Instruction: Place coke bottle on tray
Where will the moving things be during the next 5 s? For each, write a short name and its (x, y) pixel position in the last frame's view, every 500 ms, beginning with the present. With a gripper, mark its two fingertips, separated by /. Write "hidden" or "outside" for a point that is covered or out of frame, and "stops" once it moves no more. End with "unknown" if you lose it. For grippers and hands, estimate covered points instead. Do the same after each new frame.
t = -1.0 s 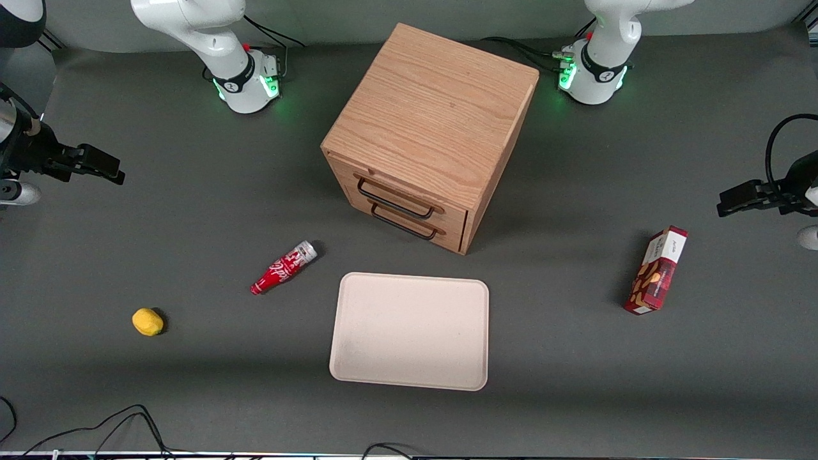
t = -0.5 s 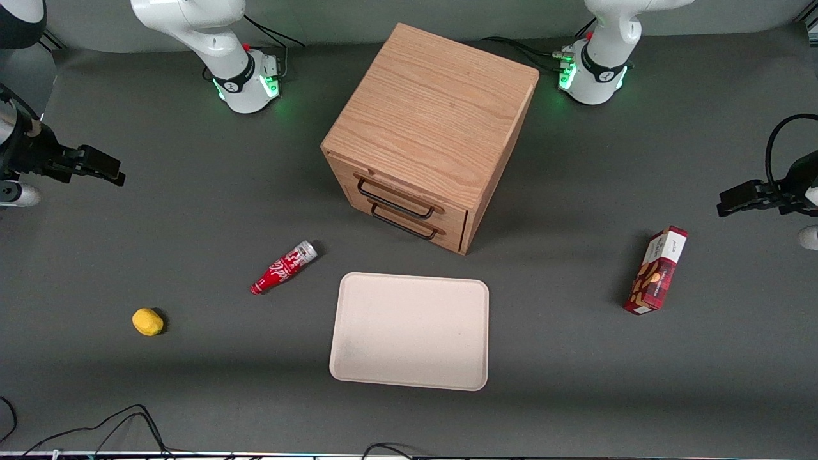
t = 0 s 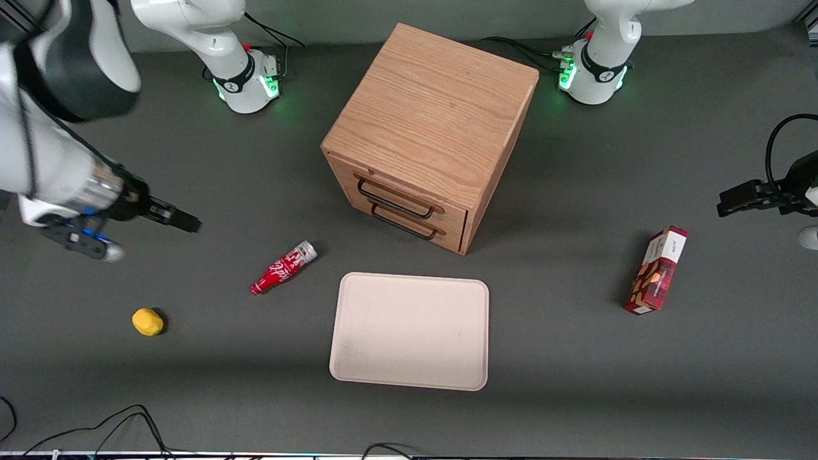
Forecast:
red coke bottle: (285, 267) (285, 267) (285, 267) (285, 267) (285, 267) (283, 273) (292, 286) (318, 302) (342, 317) (353, 321) (361, 325)
gripper: (162, 212)/(199, 228) (246, 233)/(270, 257) (267, 250)/(285, 276) (276, 255)/(293, 280) (281, 262)/(291, 276) (280, 265)/(290, 280) (266, 278)/(282, 292) (301, 290)/(324, 295) (336, 318)/(357, 319) (347, 324)/(366, 325) (336, 330)/(370, 331)

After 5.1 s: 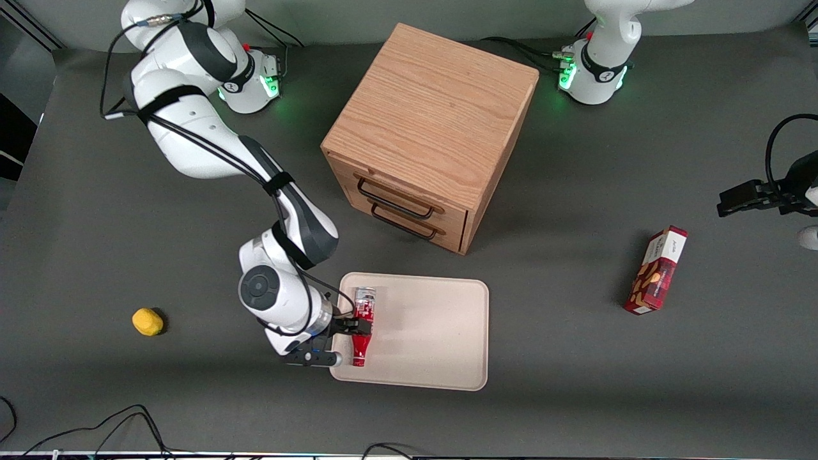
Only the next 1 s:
gripper: (332, 332)/(366, 334) (216, 320)/(256, 325) (119, 227)/(162, 235)

